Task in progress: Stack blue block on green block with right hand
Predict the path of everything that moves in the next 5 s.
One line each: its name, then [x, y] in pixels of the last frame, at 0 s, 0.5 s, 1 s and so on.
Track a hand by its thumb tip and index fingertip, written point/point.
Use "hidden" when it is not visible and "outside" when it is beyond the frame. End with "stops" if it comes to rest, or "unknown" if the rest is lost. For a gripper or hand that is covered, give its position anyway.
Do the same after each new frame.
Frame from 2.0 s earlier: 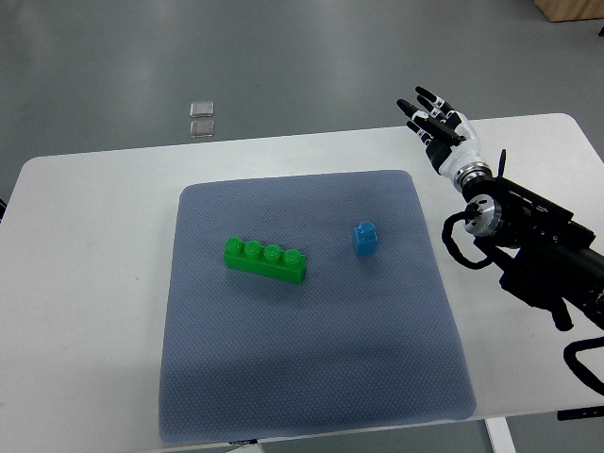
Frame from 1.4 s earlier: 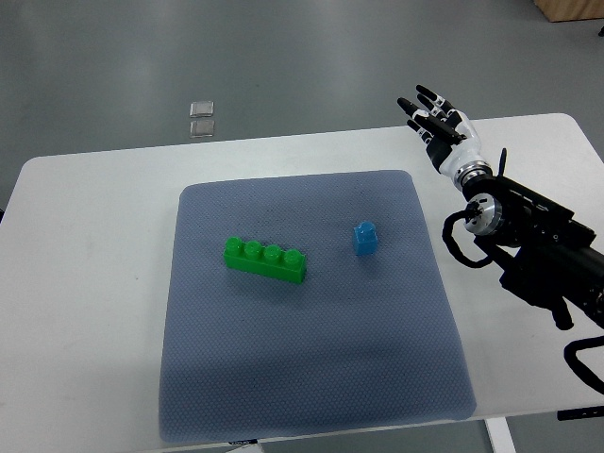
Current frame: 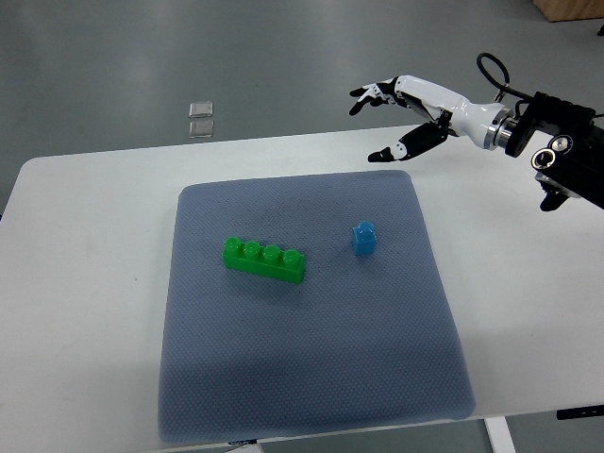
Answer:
right robot hand: [369, 159]/[351, 113] [386, 208]/[354, 180] [391, 236]/[354, 214] [391, 242]/[356, 222] [385, 245]/[348, 228] [381, 246]/[343, 230] [381, 246]/[344, 230] [381, 246]/[345, 231] [380, 250]/[345, 236] [376, 244]/[345, 234] [371, 241]/[345, 235]

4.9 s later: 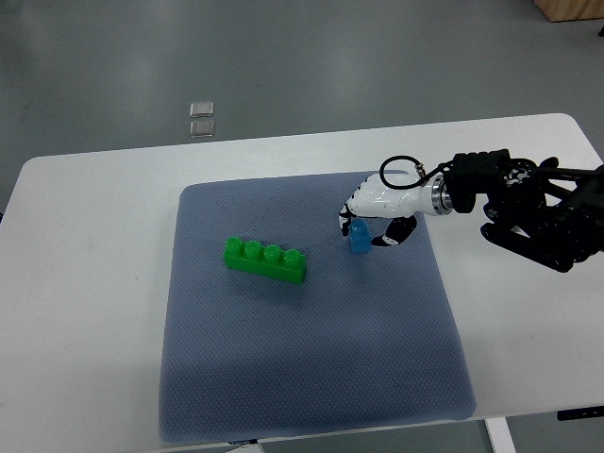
small blue block: [360, 237] [358, 238] [357, 238] [350, 234] [315, 222] [285, 224] [275, 236] [273, 243] [271, 247] stops
right robot hand: [372, 242]/[345, 235] [369, 239]/[345, 235] [368, 236]/[345, 233] [361, 232]/[339, 228] [327, 219]/[303, 216] [298, 219]/[273, 219] [286, 230]/[261, 230] [285, 238]/[260, 237] [283, 242]/[258, 241] [282, 245]/[258, 243] [281, 246]/[257, 244]

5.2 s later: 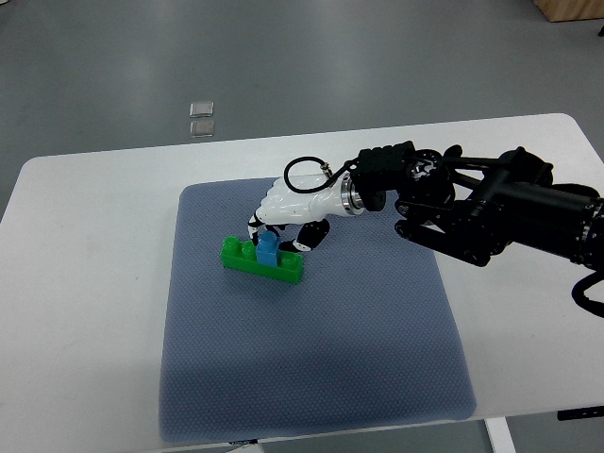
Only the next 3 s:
right robot hand: [279, 246]/[256, 243] [288, 248]/[254, 238] [317, 205]/[280, 187] [422, 90]/[393, 57] [502, 49]/[486, 12] [544, 66]/[542, 31] [481, 90]/[471, 53]

